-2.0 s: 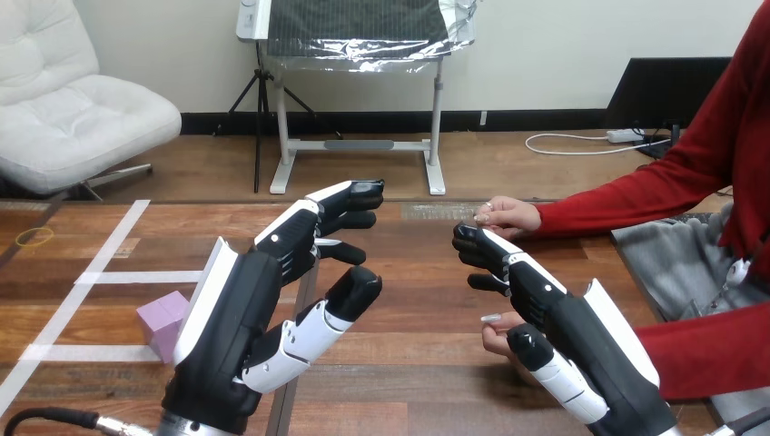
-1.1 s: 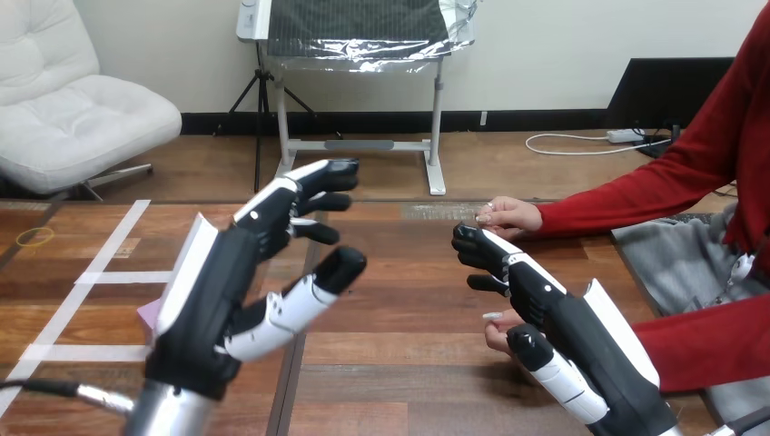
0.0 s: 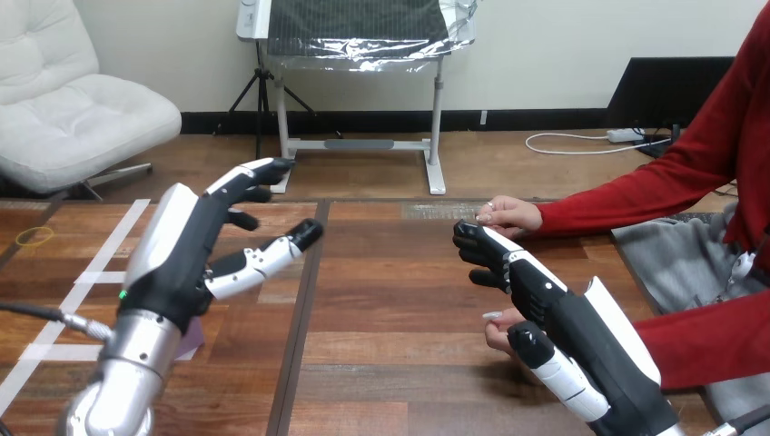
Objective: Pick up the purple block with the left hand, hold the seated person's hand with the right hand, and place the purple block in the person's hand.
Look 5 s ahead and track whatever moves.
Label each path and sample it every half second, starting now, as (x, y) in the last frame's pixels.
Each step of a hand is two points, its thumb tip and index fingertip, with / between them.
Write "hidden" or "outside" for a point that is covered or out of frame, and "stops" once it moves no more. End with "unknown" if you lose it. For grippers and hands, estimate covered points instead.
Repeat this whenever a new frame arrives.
left robot hand: (320, 225)/(295, 163) (294, 218)/(266, 163) (284, 228)/(251, 178) (275, 242)/(240, 194) (267, 256)/(231, 211) (257, 273)/(220, 225) (240, 297)/(200, 244) (225, 320)/(185, 265) (221, 331)/(181, 276) (218, 341)/(180, 285) (214, 343)/(185, 291)

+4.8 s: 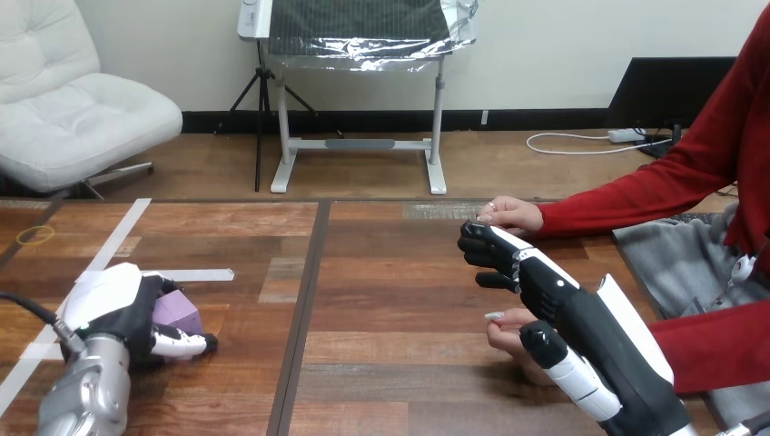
purple block: (171, 326) (171, 326) (172, 327) (173, 327) (176, 324) (188, 307) (205, 293) (222, 279) (236, 266) (238, 262) (242, 259)
left robot hand: (217, 343)/(182, 288) (211, 343)/(189, 295) (213, 342)/(190, 296) (216, 341)/(191, 297) (220, 337)/(194, 295) (232, 323)/(207, 281) (252, 310)/(226, 265) (271, 297)/(245, 249) (287, 286)/(260, 235) (289, 280)/(262, 230) (292, 278)/(266, 228)
right robot hand: (526, 326)/(462, 225) (526, 326)/(462, 225) (526, 326)/(462, 225) (526, 326)/(463, 224) (525, 323)/(463, 223) (522, 313)/(463, 219) (522, 308)/(483, 216) (521, 303)/(503, 212) (524, 300)/(522, 211) (541, 308)/(538, 219) (555, 325)/(547, 238)

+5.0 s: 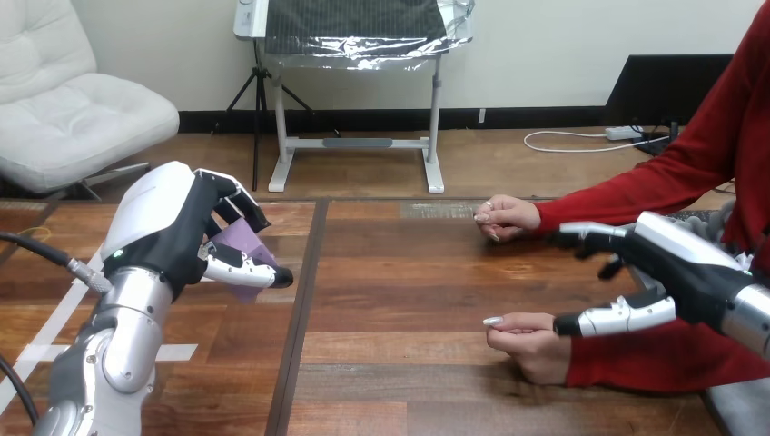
right robot hand: (555, 325)/(547, 238) (561, 353)/(550, 276) (566, 368)/(553, 288) (572, 383)/(556, 300) (579, 392)/(556, 304) (586, 396)/(555, 303) (590, 389)/(566, 307) (592, 382)/(579, 312) (595, 377)/(589, 310) (597, 372)/(599, 308) (597, 372)/(603, 307)

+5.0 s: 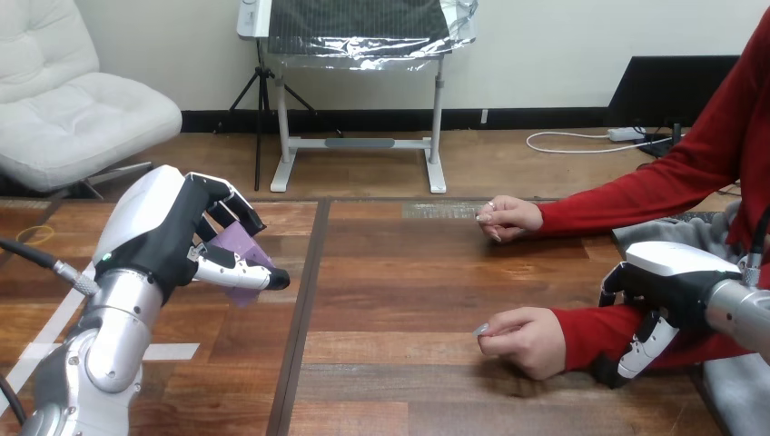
purple block: (238, 264) (238, 264) (242, 262) (246, 259) (255, 262) (273, 272) (297, 273) (327, 264) (359, 253) (387, 243) (410, 235)
left robot hand: (289, 281)/(261, 231) (289, 279)/(261, 230) (292, 278)/(265, 227) (295, 276)/(269, 225) (305, 279)/(278, 228) (320, 288)/(295, 239) (344, 286)/(318, 240) (374, 278)/(348, 231) (405, 268)/(380, 221) (433, 259)/(409, 210) (456, 251)/(432, 200)
right robot hand: (597, 372)/(603, 307) (598, 372)/(605, 305) (595, 369)/(604, 301) (593, 366)/(603, 297) (586, 365)/(599, 296) (575, 352)/(591, 284) (562, 337)/(578, 268) (551, 329)/(567, 261) (540, 323)/(558, 255) (531, 317)/(550, 250) (526, 313)/(545, 246)
human hand (nearer the camera) on the left: (475, 332)/(482, 348) (475, 331)/(481, 349) (473, 328)/(480, 348) (470, 326)/(478, 347) (463, 319)/(472, 347) (452, 298)/(453, 322) (438, 269)/(425, 310) (432, 248)/(408, 308) (427, 230)/(394, 307) (425, 218)/(390, 296) (425, 213)/(399, 272)

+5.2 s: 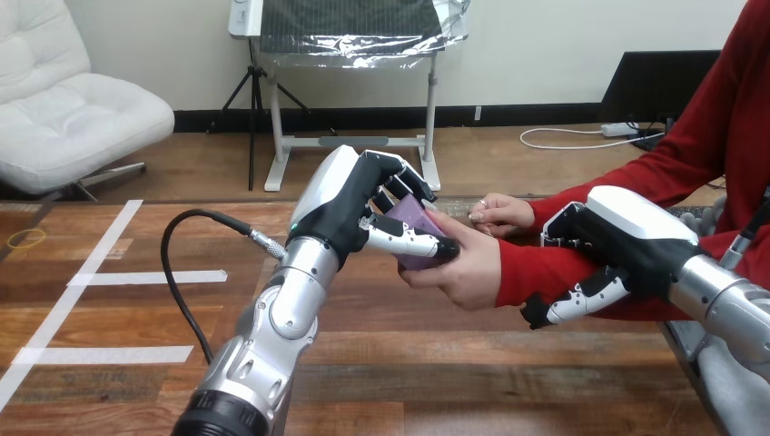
purple block: (411, 235) (417, 234) (421, 235) (427, 238) (430, 236) (429, 232) (427, 234) (426, 239) (431, 249) (452, 283) (475, 311)
left robot hand: (458, 249)/(434, 199) (464, 247)/(439, 196) (468, 248)/(443, 198) (474, 250)/(449, 200) (492, 241)/(469, 192) (515, 212)/(491, 173) (511, 194)/(487, 165) (502, 198)/(477, 169) (494, 204)/(469, 173) (489, 211)/(466, 179) (476, 215)/(457, 180)
right robot hand: (525, 312)/(544, 246) (523, 312)/(544, 246) (525, 312)/(546, 246) (526, 313)/(548, 248) (522, 315)/(542, 244) (508, 313)/(524, 233) (499, 308)/(509, 230) (499, 301)/(498, 229) (504, 298)/(494, 230) (504, 303)/(493, 232) (513, 289)/(501, 212)
human hand (nearer the camera) on the left: (426, 212)/(399, 271) (432, 208)/(405, 269) (434, 207)/(408, 269) (439, 209)/(414, 271) (439, 206)/(417, 271) (434, 200)/(413, 268) (433, 202)/(410, 269) (434, 207)/(411, 274) (440, 219)/(416, 284) (455, 249)/(439, 319) (480, 277)/(461, 345)

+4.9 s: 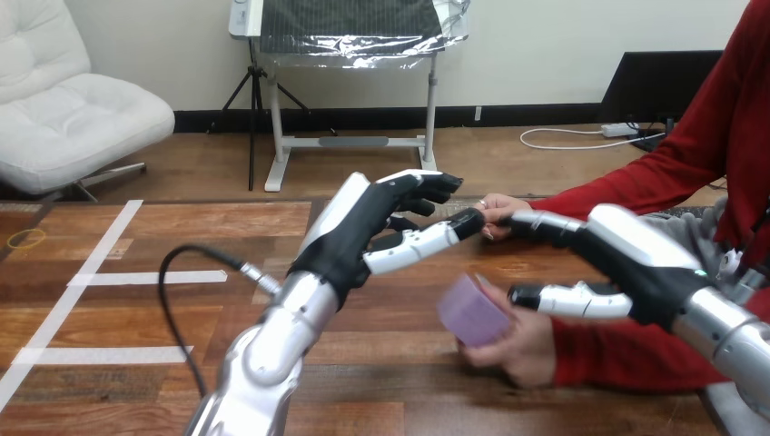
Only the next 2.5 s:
left robot hand: (482, 216)/(461, 182) (452, 212)/(440, 174) (421, 213)/(418, 170) (369, 233)/(375, 178) (320, 252)/(345, 195) (283, 265)/(324, 210)
right robot hand: (509, 295)/(498, 222) (531, 264)/(513, 173) (543, 268)/(506, 150) (540, 310)/(479, 173) (527, 350)/(448, 206) (515, 381)/(422, 232)
human hand (nearer the camera) on the left: (478, 277)/(460, 346) (490, 277)/(466, 341) (495, 278)/(469, 341) stops

